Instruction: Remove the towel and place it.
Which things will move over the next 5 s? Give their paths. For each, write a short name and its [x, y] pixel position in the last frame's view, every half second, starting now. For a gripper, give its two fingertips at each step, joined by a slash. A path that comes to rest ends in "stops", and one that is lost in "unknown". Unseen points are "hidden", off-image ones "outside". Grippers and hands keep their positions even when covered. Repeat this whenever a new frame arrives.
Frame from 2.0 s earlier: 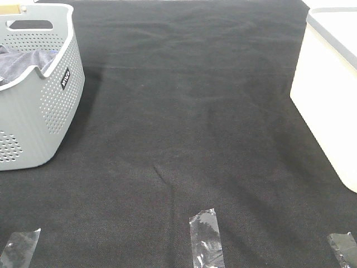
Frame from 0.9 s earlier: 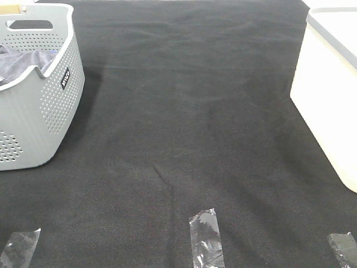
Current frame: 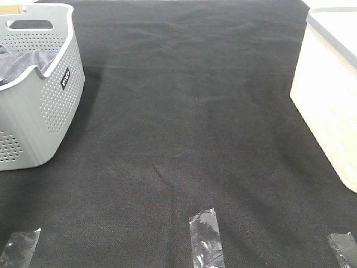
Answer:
grey-purple towel: [20, 65] [20, 65] [20, 65] [20, 65] [20, 65] [20, 65] [20, 65] [19, 61] [18, 49] [31, 43] [67, 52]

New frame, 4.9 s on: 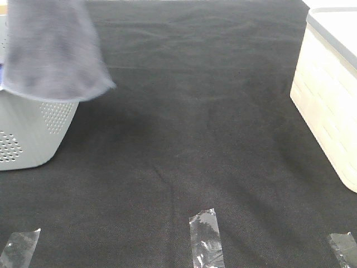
grey-purple towel: [52, 52] [107, 52] [119, 52] [128, 52] [134, 52] [135, 53] [136, 51] [155, 32] [131, 42] [152, 42] [173, 42]
right gripper: outside [288, 133]/[320, 95] [244, 114]/[269, 80] [197, 94]/[215, 64] [184, 98]/[210, 70] [188, 83]/[199, 76] [190, 68]/[194, 66] outside outside outside outside

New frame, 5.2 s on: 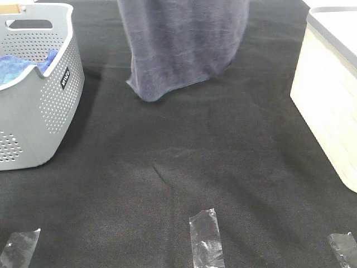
grey-purple towel: [181, 42] [174, 46] [173, 44] [165, 43] [164, 43] [167, 43] [171, 42] [174, 41] [183, 60] [192, 78] [192, 115]

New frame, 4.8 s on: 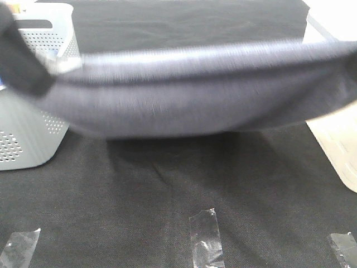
grey-purple towel: [198, 89] [184, 152] [176, 192] [178, 195] [181, 194] stops
left gripper: [45, 90]/[51, 84] outside outside outside outside outside outside outside outside [109, 245]/[159, 258] [121, 124]/[158, 132]
right gripper: outside outside outside outside outside outside outside outside outside [270, 222]/[325, 226] [231, 114]/[270, 121]

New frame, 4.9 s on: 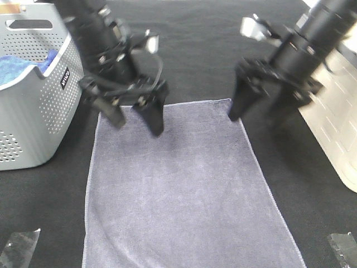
grey perforated basket: [35, 86] [35, 86] [33, 86] [30, 86] [26, 85] [21, 85] stops
left gripper: [120, 126]/[157, 135] [127, 111]/[159, 113] [108, 107]/[140, 106] [93, 107]/[125, 105] [89, 115]/[120, 111] [86, 123]/[115, 117] [88, 122]/[117, 117] [90, 121]/[119, 116] [96, 122]/[121, 117] [113, 122]/[127, 121] [121, 120]/[129, 120]
right gripper: [232, 119]/[272, 126] [225, 81]/[255, 90] [220, 82]/[247, 91] [215, 85]/[242, 95] [214, 90]/[240, 99] [213, 95]/[239, 103] [221, 102]/[247, 107] [227, 107]/[254, 110] [226, 108]/[252, 110] [219, 109]/[238, 110] [218, 109]/[228, 109]

